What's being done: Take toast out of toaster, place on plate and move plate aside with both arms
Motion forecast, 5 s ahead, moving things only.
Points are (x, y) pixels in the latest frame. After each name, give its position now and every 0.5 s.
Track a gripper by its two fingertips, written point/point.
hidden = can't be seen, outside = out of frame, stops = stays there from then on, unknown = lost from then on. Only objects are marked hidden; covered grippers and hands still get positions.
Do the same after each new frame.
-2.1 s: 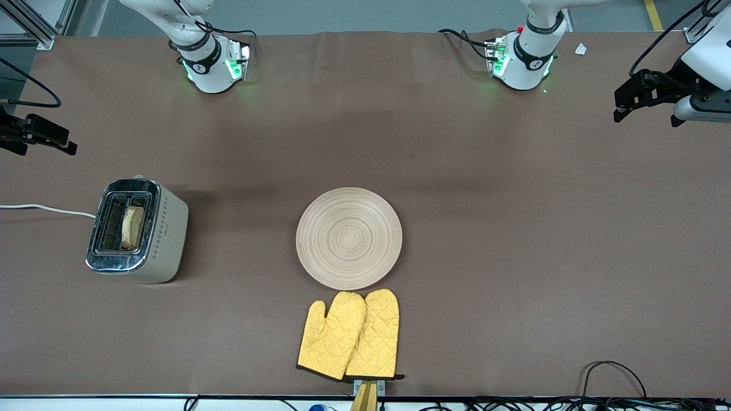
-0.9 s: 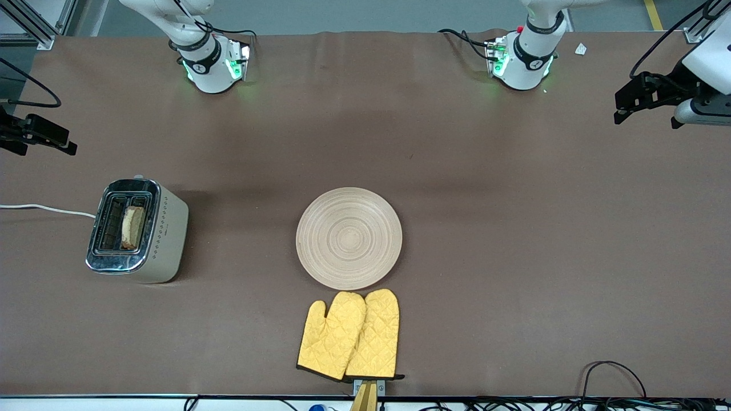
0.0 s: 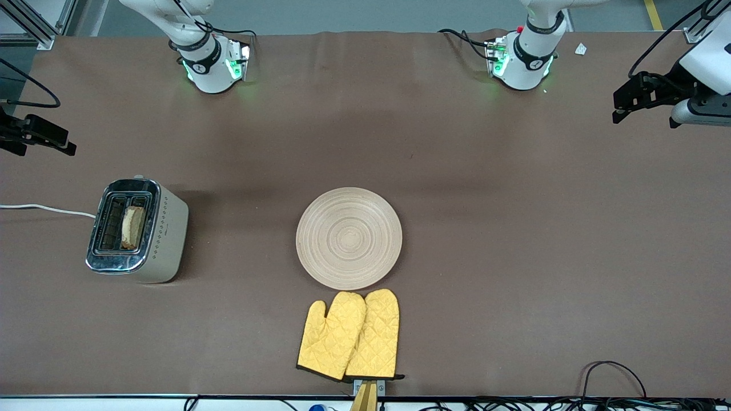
slice of toast: (134, 227) (134, 227) (134, 227) (134, 227) (134, 227) (134, 227) (134, 227) (134, 227) (130, 226) (141, 214) (214, 214)
robot's right gripper: (27, 151)/(73, 151) (46, 171)/(89, 171) (65, 181)/(105, 181) (70, 186)/(109, 186) (81, 194)/(119, 194) (94, 207)/(131, 208) (110, 221)/(144, 222) (124, 225)/(147, 225) (128, 226)/(132, 226) (119, 204)/(123, 205) (212, 208)/(216, 209)

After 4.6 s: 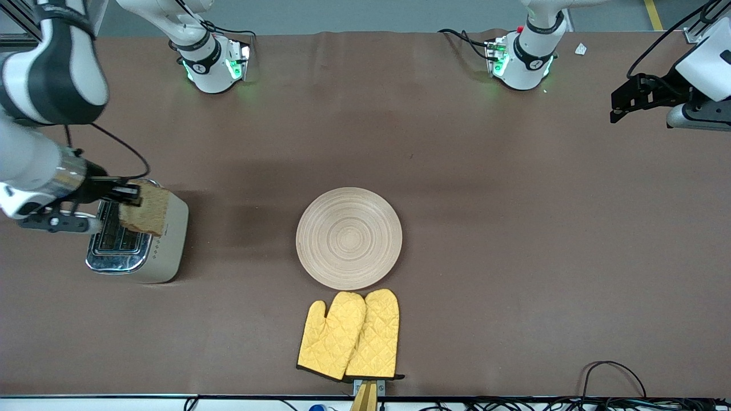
slice of toast: (145, 210) (235, 216) (295, 218) (333, 218) (346, 231) (344, 227) (334, 221) (319, 216) stops
robot's left gripper: (614, 119)/(665, 124) (614, 119)/(666, 124) (615, 119)/(666, 124) (615, 120)/(666, 125) (611, 122)/(661, 127) (623, 132)/(667, 137) (587, 185)/(618, 189) (532, 217)/(550, 227) (486, 228)/(498, 242) (443, 233)/(450, 246) (408, 234)/(416, 246)
robot's right gripper: (137, 202)/(141, 202) (232, 212)/(235, 213) (296, 212)/(299, 213) (324, 213)/(327, 212) (336, 226)/(338, 225) (337, 223)/(339, 223) (321, 217)/(323, 217) (300, 212)/(312, 210) (297, 210)/(317, 208) (290, 213)/(312, 211) (226, 216)/(253, 210)

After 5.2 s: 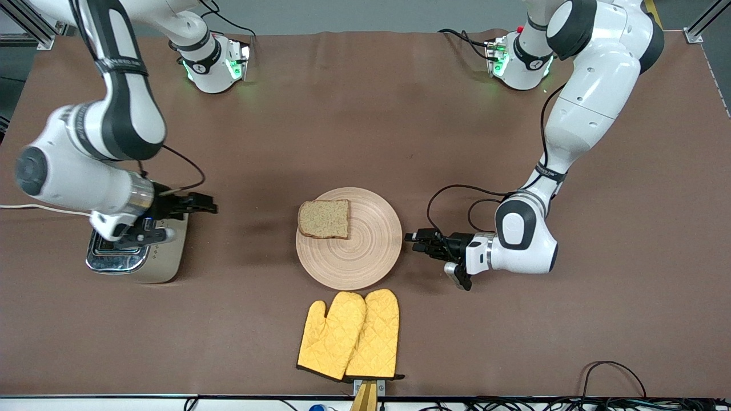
slice of toast: (324, 219) (324, 219) (324, 219) (324, 219) (330, 218) (328, 230) (382, 230) (442, 227) (495, 225) (501, 225) (506, 226)
round wooden plate: (348, 239) (348, 239) (348, 239) (348, 239) (347, 239) (347, 252) (404, 251) (467, 249) (523, 247) (527, 246) (532, 246)
robot's left gripper: (404, 237)/(411, 246) (399, 239)/(405, 245) (391, 239)/(395, 243) (391, 239)/(394, 241) (391, 240)/(392, 241) (393, 250)/(395, 251) (428, 263)/(429, 263) (512, 255)/(513, 256) (576, 237)/(576, 238) (585, 234)/(585, 234) (581, 240)/(581, 241)
robot's right gripper: (187, 216)/(217, 209) (130, 200)/(166, 195) (55, 180)/(102, 178) (23, 170)/(69, 171) (29, 170)/(77, 170) (30, 170)/(77, 170) (32, 170)/(79, 169) (34, 170)/(82, 169) (36, 168)/(83, 167) (43, 168)/(90, 166) (43, 167)/(90, 165)

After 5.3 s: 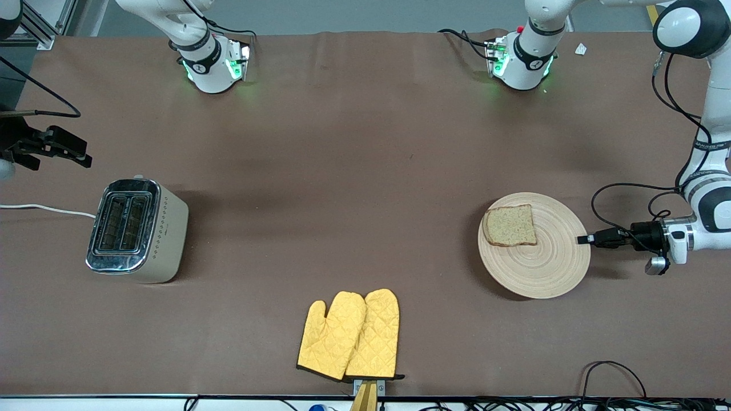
robot's left gripper: (578, 241)/(578, 242) (574, 242)/(574, 242) (572, 244)/(573, 245) (598, 243)/(605, 254) (618, 245)/(637, 260) (620, 244)/(653, 257) (582, 229)/(620, 236) (578, 204)/(621, 209) (592, 173)/(645, 177) (621, 131)/(677, 132) (620, 116)/(672, 117)

